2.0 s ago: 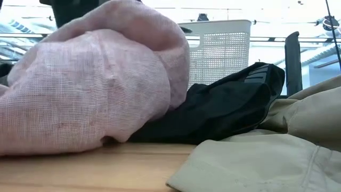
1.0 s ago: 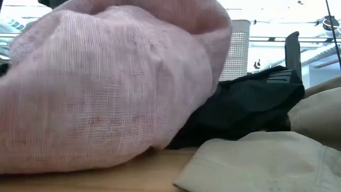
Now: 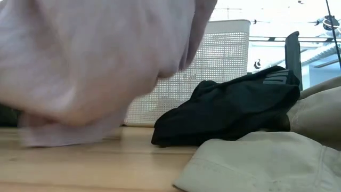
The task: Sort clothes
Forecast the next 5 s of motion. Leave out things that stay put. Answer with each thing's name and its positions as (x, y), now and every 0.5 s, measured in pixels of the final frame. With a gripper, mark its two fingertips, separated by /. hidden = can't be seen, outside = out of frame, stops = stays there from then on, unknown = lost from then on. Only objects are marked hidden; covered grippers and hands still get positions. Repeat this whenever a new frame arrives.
pink linen garment: (91, 45) (112, 15) (145, 7) (186, 13) (189, 51) (178, 88) (177, 90) (176, 92) stops
left gripper: outside outside outside outside (181, 29)/(188, 26) (173, 67)/(180, 64) (169, 71)/(179, 68) (164, 76)/(179, 73) (166, 60)/(183, 59) (156, 40)/(169, 39) outside

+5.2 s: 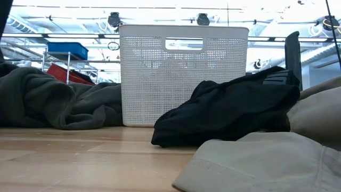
black underwear: (230, 110) (230, 110) (230, 110) (230, 110) (230, 110) (230, 110) (230, 110) (220, 111) (183, 111) (146, 112) (117, 113)
khaki trousers: (298, 145) (298, 145) (298, 145) (298, 145) (298, 145) (298, 145) (297, 144) (289, 139) (271, 136) (252, 133) (237, 131)

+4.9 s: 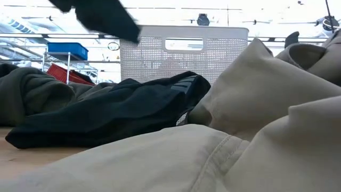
black underwear: (116, 113) (120, 112) (124, 110) (134, 90) (148, 58) (151, 43) (167, 39) (207, 18) (249, 12) (264, 21) hidden
left gripper: (137, 44)/(141, 31) (133, 71)/(138, 62) (129, 98)/(135, 93) outside outside outside outside outside outside outside (160, 8)/(166, 3)
right gripper: outside outside outside outside outside outside outside outside outside (257, 34)/(263, 34) (251, 67)/(259, 69)

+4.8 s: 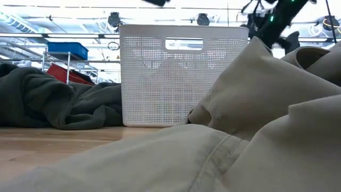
khaki trousers: (237, 131) (237, 131) (237, 131) (237, 131) (237, 131) (237, 131) (237, 131) (233, 131) (227, 128) (221, 124) (217, 121)
left gripper: (162, 6)/(169, 1) (156, 10)/(161, 5) (150, 14)/(153, 8) outside outside outside outside outside outside outside outside
right gripper: (250, 72)/(257, 74) (252, 60)/(262, 62) (254, 48)/(267, 51) (279, 30)/(282, 20) outside outside outside outside outside outside (296, 8)/(304, 6)

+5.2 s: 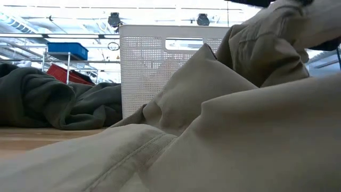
khaki trousers: (216, 121) (212, 124) (210, 126) (209, 127) (208, 128) (207, 129) (207, 130) (207, 129) (207, 127) (207, 124) (208, 124)
right gripper: (296, 8)/(304, 6) (269, 24)/(277, 22) (250, 38)/(258, 37) (239, 45)/(248, 43) (234, 56)/(248, 55) (233, 68)/(248, 67) (232, 81)/(248, 79) (235, 75)/(250, 74) (244, 43)/(256, 42) (253, 11)/(261, 10) (231, 37)/(240, 36)

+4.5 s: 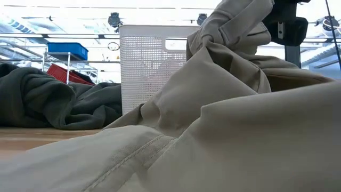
khaki trousers: (207, 124) (208, 124) (209, 124) (208, 112) (184, 101) (169, 92) (164, 87) (182, 94) (184, 99) (184, 100) (177, 96)
right gripper: (253, 11)/(261, 10) (231, 37)/(240, 36) (210, 64)/(220, 62) outside outside outside outside outside outside outside outside

